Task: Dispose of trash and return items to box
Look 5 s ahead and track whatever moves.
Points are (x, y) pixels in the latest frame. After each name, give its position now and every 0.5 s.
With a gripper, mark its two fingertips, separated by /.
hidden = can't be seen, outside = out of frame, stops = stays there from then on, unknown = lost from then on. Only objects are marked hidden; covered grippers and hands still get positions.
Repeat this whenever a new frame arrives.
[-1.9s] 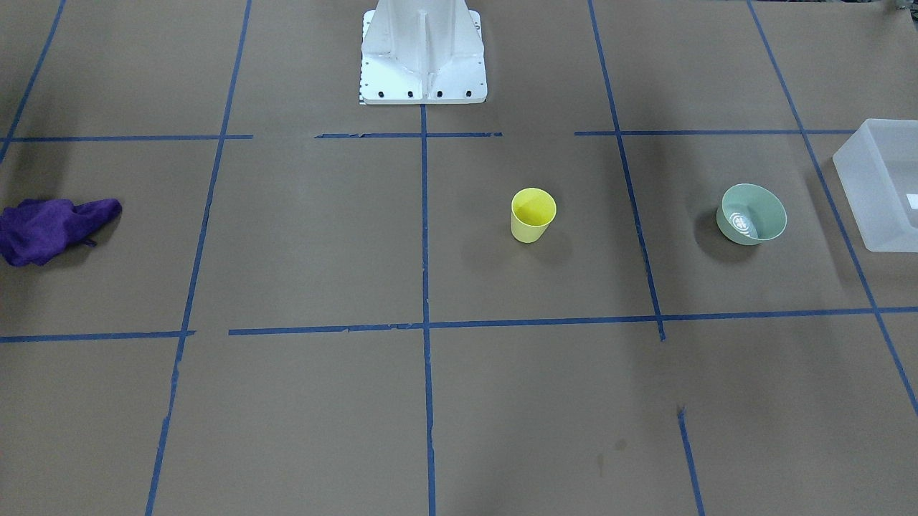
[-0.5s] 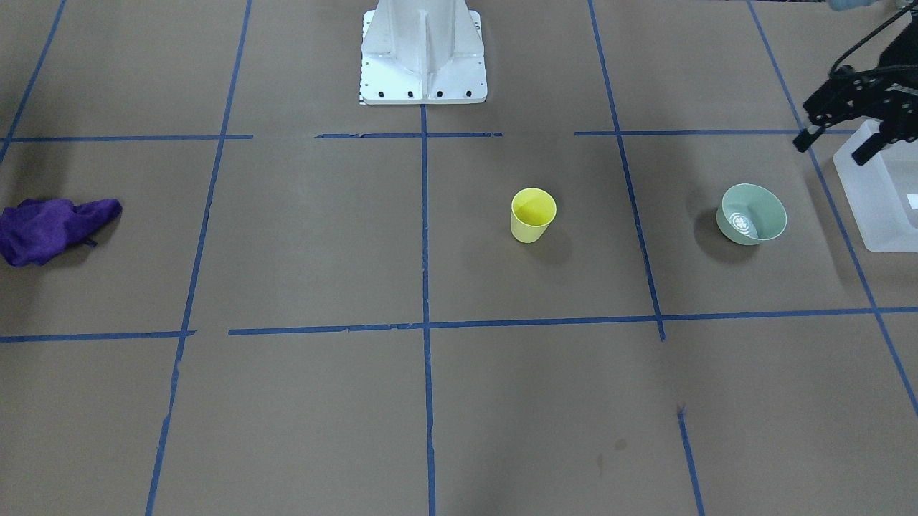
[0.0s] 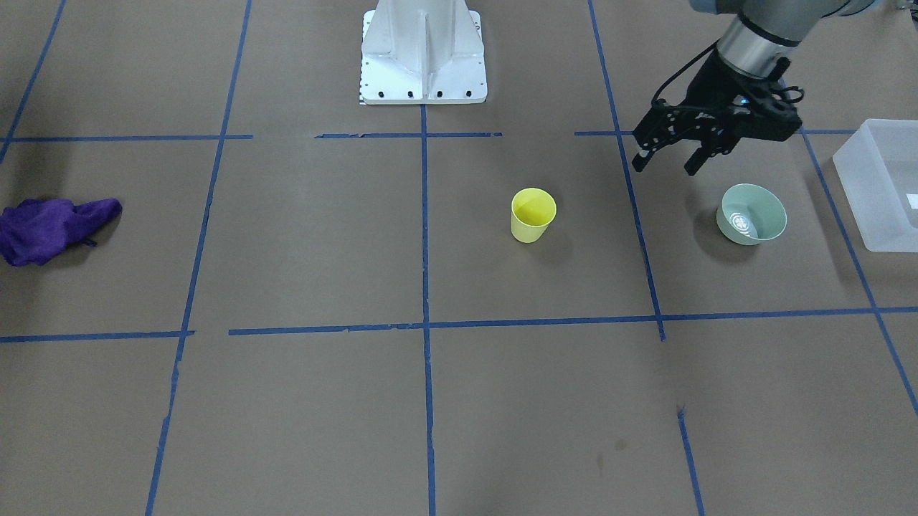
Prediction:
yellow cup: (532, 215) (532, 215) (532, 215) (531, 215) (539, 213) (578, 202) hidden hidden hidden hidden hidden
purple cloth: (52, 231) (52, 231) (52, 231) (52, 231) (52, 231) (52, 231) (51, 230) (49, 229) (53, 221) (66, 204) (43, 217)
robot's left gripper: (685, 174)/(637, 170) (610, 198)/(562, 201) (586, 202)/(541, 207) (572, 209)/(536, 213) (552, 209)/(550, 209) (606, 199)/(604, 199) (691, 214)/(690, 214) (874, 239)/(872, 239) outside outside outside
robot's right gripper: outside outside outside outside (26, 197)/outside (65, 214)/(6, 214) (99, 223)/(45, 222) (85, 225)/(63, 224) (67, 199)/(64, 199) (21, 169)/(17, 169) outside

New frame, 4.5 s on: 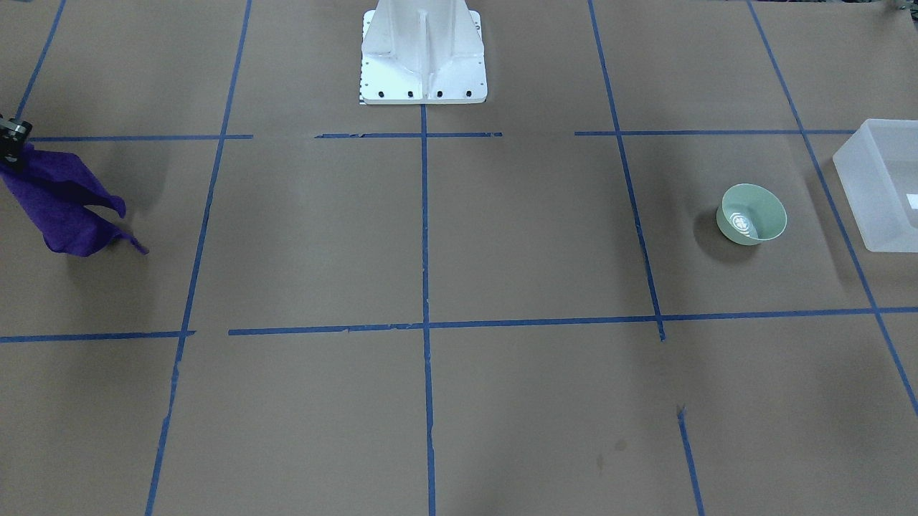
pale green bowl: (752, 215) (752, 215) (752, 215) (752, 215) (752, 215) (752, 215) (752, 215) (752, 215) (752, 215) (751, 210) (749, 192)
purple cloth: (66, 204) (43, 217) (21, 231) (4, 241) hidden hidden hidden hidden hidden hidden hidden
robot's left gripper: outside outside outside outside outside/(909, 179) outside outside (884, 200)/(834, 192) (815, 203)/(774, 197) (799, 210)/(764, 207) (762, 217)/(748, 215)
robot's right gripper: (21, 169)/(17, 169) outside outside outside outside outside outside outside outside outside outside

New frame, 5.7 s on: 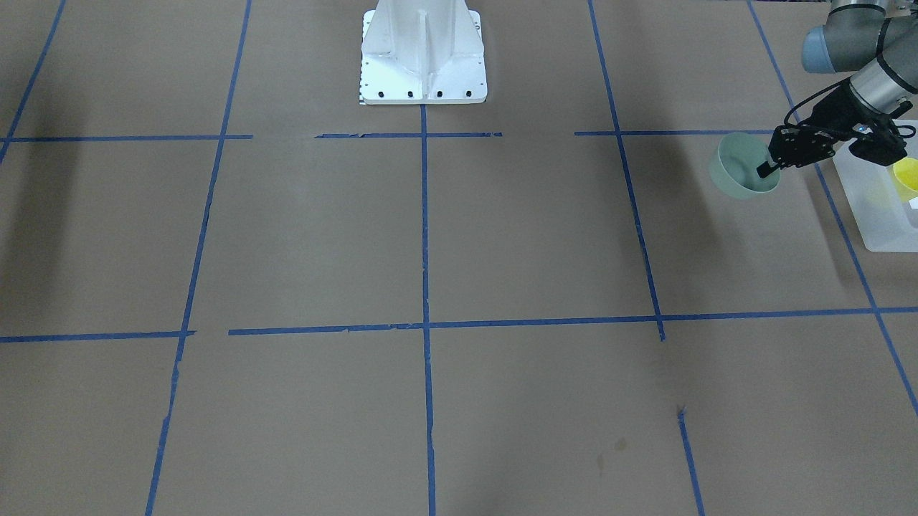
pale green bowl: (746, 166) (759, 166) (831, 178) (909, 191) hidden hidden hidden hidden hidden hidden hidden
robot's left gripper: (760, 176)/(759, 175) (776, 175)/(775, 175) (833, 193)/(832, 193) outside outside outside outside outside outside outside outside

